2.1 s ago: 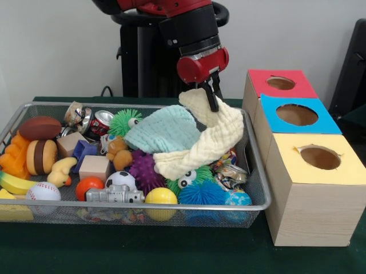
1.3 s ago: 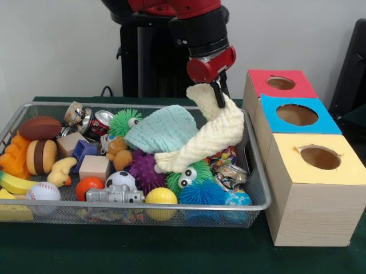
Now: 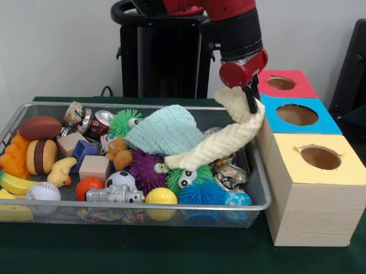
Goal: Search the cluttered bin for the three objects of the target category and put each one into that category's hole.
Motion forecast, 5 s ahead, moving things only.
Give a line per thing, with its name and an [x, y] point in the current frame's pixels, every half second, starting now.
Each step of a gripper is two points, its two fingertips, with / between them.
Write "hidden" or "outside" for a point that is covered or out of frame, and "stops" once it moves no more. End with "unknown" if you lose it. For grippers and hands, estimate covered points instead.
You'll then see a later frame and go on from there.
pale yellow cloth: [226, 131] [228, 138] [228, 143] [229, 145] [237, 142] [237, 142] [238, 141] [236, 145] [232, 152] [227, 152] [229, 159]
gripper: [257, 109]/[257, 109] [258, 116]/[258, 116] [257, 121]/[257, 121] [258, 124]/[258, 124] [277, 124]/[277, 124] [277, 125]/[277, 125] [279, 122]/[279, 122] [276, 124]/[276, 124] [255, 129]/[255, 129] [242, 129]/[242, 129] [247, 138]/[247, 138]

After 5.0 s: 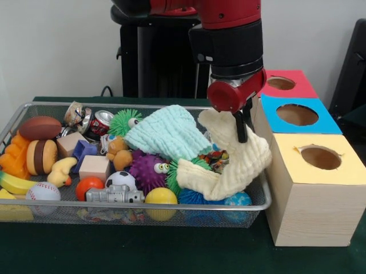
pale yellow cloth: [229, 159] [230, 164] [229, 169] [227, 172] [227, 174] [227, 176] stops
gripper: [247, 138]/[247, 138] [251, 149]/[251, 149] [249, 159]/[249, 159] [246, 166]/[246, 166] [245, 168]/[245, 168] [245, 170]/[245, 170] [246, 172]/[246, 173] [247, 173]/[247, 173] [250, 169]/[244, 178] [247, 168]/[239, 180] [251, 163]/[243, 175]

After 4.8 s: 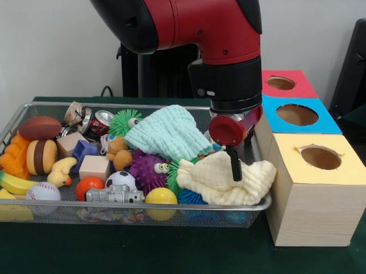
gripper: [249, 166]/[242, 178] [253, 155]/[245, 168] [244, 151]/[235, 163] [236, 146]/[227, 159] [210, 140]/[200, 153] [173, 129]/[162, 142] [160, 123]/[149, 136] [147, 94]/[135, 106] [139, 92]/[127, 103] [137, 97]/[126, 109] [132, 105]/[123, 117]

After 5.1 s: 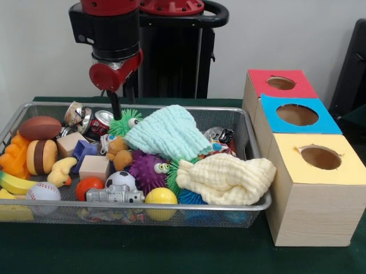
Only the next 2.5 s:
gripper: [131, 105]/[122, 118] [118, 112]/[111, 124] [107, 114]/[103, 127] [95, 110]/[90, 122] [95, 111]/[92, 122] [106, 118]/[105, 128]

